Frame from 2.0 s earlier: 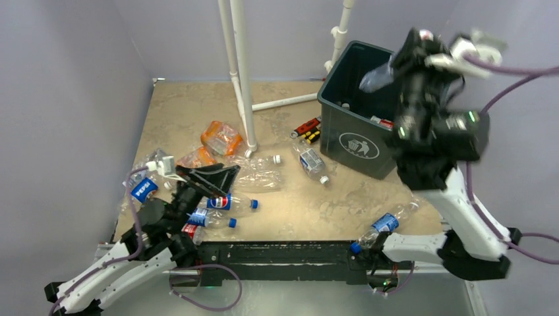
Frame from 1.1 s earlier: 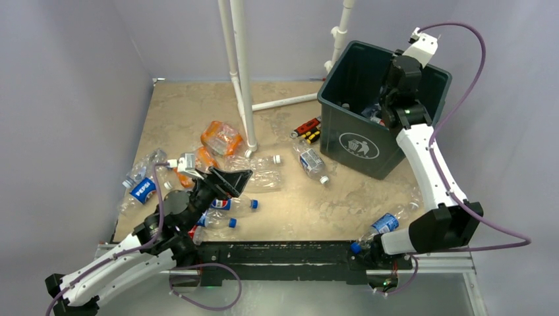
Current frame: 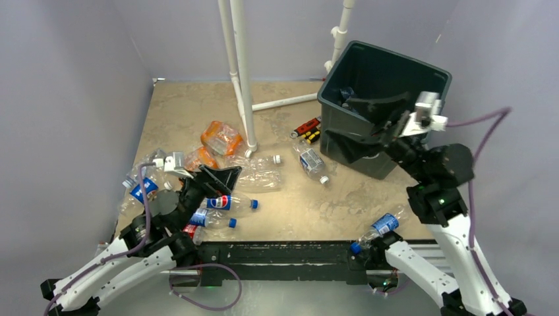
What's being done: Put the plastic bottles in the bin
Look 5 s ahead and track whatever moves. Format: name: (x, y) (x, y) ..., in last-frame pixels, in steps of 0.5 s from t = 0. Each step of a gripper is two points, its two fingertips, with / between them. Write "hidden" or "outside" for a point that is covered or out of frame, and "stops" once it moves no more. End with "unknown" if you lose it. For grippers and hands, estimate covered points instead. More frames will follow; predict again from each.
clear bottle with white and blue label: (309, 161) (309, 161) (309, 161) (309, 161) (309, 160) (307, 159) (305, 158) (304, 158) (287, 167) (266, 185) (260, 184)
robot's left gripper: (221, 168)/(240, 167) (223, 173)/(246, 171) (209, 180)/(234, 173) (215, 184)/(239, 178) (219, 185)/(241, 180) (221, 189)/(243, 184) (225, 191)/(247, 186) (226, 193)/(247, 189) (223, 194)/(244, 189) (215, 180)/(236, 174) (222, 168)/(241, 168)
robot's right gripper: (327, 126)/(346, 99) (278, 174)/(293, 150) (277, 193)/(298, 181) (296, 182)/(320, 183) (308, 180)/(332, 186) (304, 175)/(329, 178) (298, 179)/(319, 179) (304, 179)/(317, 180) (296, 189)/(304, 187) (283, 211)/(289, 205) (282, 214)/(285, 207)

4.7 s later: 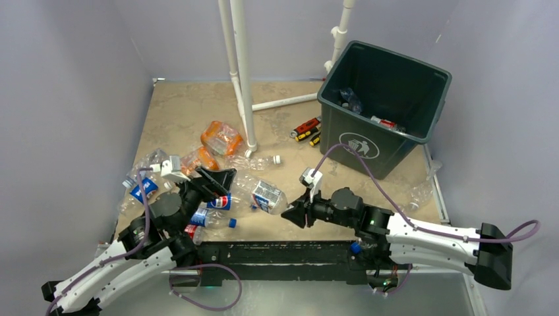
clear bottle with white and blue label: (259, 193) (261, 179) (256, 163) (248, 159) (243, 164) (236, 163) (227, 157) (218, 152) (219, 151) (224, 150) (237, 147)
robot's left gripper: (216, 174)/(235, 169) (218, 155)/(237, 163) (232, 149)/(245, 162) (255, 151)/(266, 162) (254, 155)/(259, 161) (238, 156)/(243, 163) (237, 135)/(233, 143) (219, 128)/(211, 140) (220, 128)/(211, 140) (224, 127)/(216, 138) (225, 126)/(216, 138)
robot's right gripper: (282, 213)/(286, 207) (282, 206)/(286, 198) (278, 193)/(282, 185) (272, 192)/(276, 185) (265, 200)/(270, 192) (276, 211)/(285, 185) (264, 215)/(266, 185) (262, 191)/(266, 162) (267, 176)/(269, 152) (264, 174)/(266, 152) (265, 167)/(266, 156)

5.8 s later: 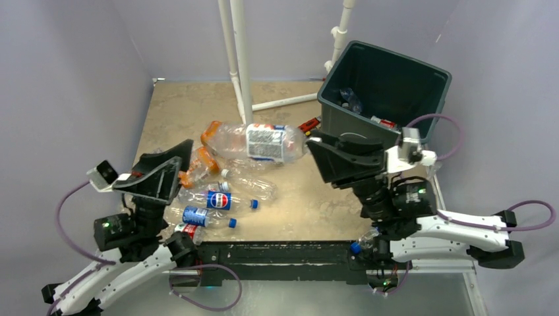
clear bottle with white and blue label: (259, 142) (309, 109) (358, 77) (367, 85) (360, 109) stops
robot's left gripper: (191, 138)/(180, 156) (195, 145)/(194, 153) (216, 152)/(219, 157) (229, 159)/(240, 159) (208, 171)/(225, 163) (199, 185)/(220, 170) (194, 186)/(210, 172) (196, 187)/(215, 173) (194, 188)/(212, 174) (189, 190)/(206, 175) (185, 190)/(202, 175)
robot's right gripper: (309, 139)/(313, 130) (354, 98)/(363, 96) (393, 38)/(405, 42) (371, 57)/(395, 65) (332, 85)/(359, 78) (253, 173)/(271, 152) (260, 205)/(275, 187) (255, 198)/(272, 181) (246, 192)/(263, 174) (242, 211)/(252, 195) (241, 214)/(250, 198)

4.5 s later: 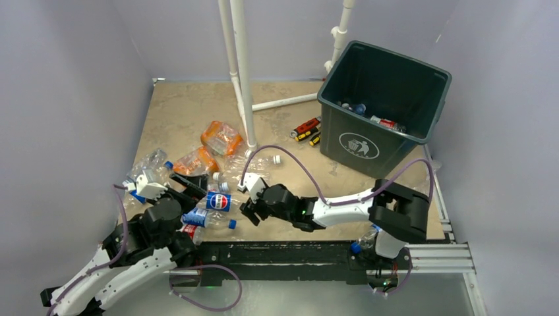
Pepsi bottle with globe logo and blue cap: (222, 203) (222, 202) (226, 189) (232, 183) (246, 173) (257, 170) (268, 167) (260, 162) (260, 162) (260, 165) (263, 168)
robot's left gripper: (189, 190)/(206, 175) (186, 190)/(202, 175) (185, 186)/(202, 171) (170, 172)/(183, 160) (216, 146)/(238, 160) (169, 108)/(201, 137) (232, 120)/(252, 155) (240, 122)/(250, 157) (248, 139)/(250, 172) (259, 150)/(258, 181) (262, 161)/(262, 176)
robot's right gripper: (242, 211)/(252, 195) (241, 214)/(250, 198) (250, 210)/(254, 202) (258, 208)/(263, 199) (261, 203)/(266, 194) (282, 195)/(288, 186) (297, 201)/(304, 192) (292, 193)/(299, 184) (290, 190)/(297, 181) (290, 194)/(295, 183) (286, 191)/(294, 174)

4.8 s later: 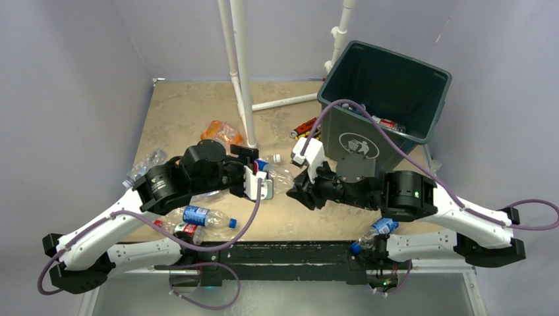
Pepsi bottle with globe logo and blue cap: (260, 168) (268, 168) (275, 169) (278, 171) (271, 173) (268, 168) (325, 109) (367, 63) (359, 84) (356, 91) (357, 91)
robot's left gripper: (259, 153)/(260, 177) (265, 163)/(266, 177) (286, 173)/(290, 185) (286, 174)/(290, 186) (280, 177)/(284, 189) (273, 170)/(281, 194) (207, 149)/(226, 165) (200, 156)/(216, 154) (211, 164)/(229, 158) (191, 183)/(206, 167) (190, 183)/(210, 166)
robot's right gripper: (288, 191)/(293, 180) (293, 195)/(306, 160) (299, 171)/(313, 146) (280, 161)/(295, 142) (268, 148)/(280, 135) (265, 145)/(271, 139) (338, 73)/(350, 70) outside/(407, 3) (363, 60)/(374, 63) (324, 60)/(356, 62) (260, 159)/(278, 139)

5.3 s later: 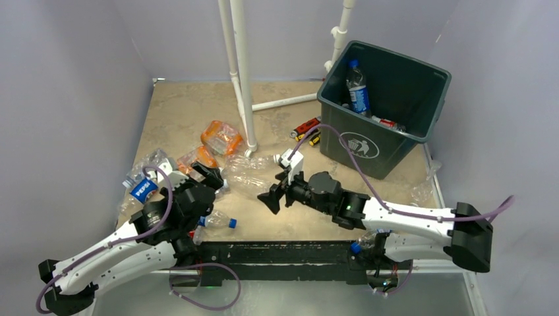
wide crushed orange bottle: (223, 139) (223, 139) (223, 139) (223, 139) (224, 140) (226, 141) (228, 143) (230, 148) (233, 154) stops
slim clear bottle with white cap: (254, 162) (254, 162) (254, 162) (254, 162) (255, 163) (255, 165) (256, 166) (258, 172) (261, 179) stops
wide clear unlabelled bottle: (246, 183) (246, 183) (246, 183) (246, 183) (247, 184) (247, 185) (247, 187) (247, 193) (247, 201) stops
robot's left gripper: (195, 184)/(217, 169) (186, 177)/(209, 161) (180, 164)/(202, 144) (168, 159)/(182, 136) (188, 129)/(202, 109) (195, 130)/(209, 112) (203, 137)/(215, 121) (212, 146)/(223, 134) (213, 143)/(225, 129) (200, 150)/(216, 133) (198, 157)/(215, 142)
robot's right gripper: (258, 195)/(275, 177) (259, 206)/(275, 189) (262, 207)/(277, 191) (264, 210)/(278, 193) (268, 212)/(282, 195) (265, 213)/(280, 196) (264, 211)/(279, 196) (265, 205)/(281, 191) (271, 197)/(291, 190) (264, 216)/(281, 200) (253, 220)/(267, 201)

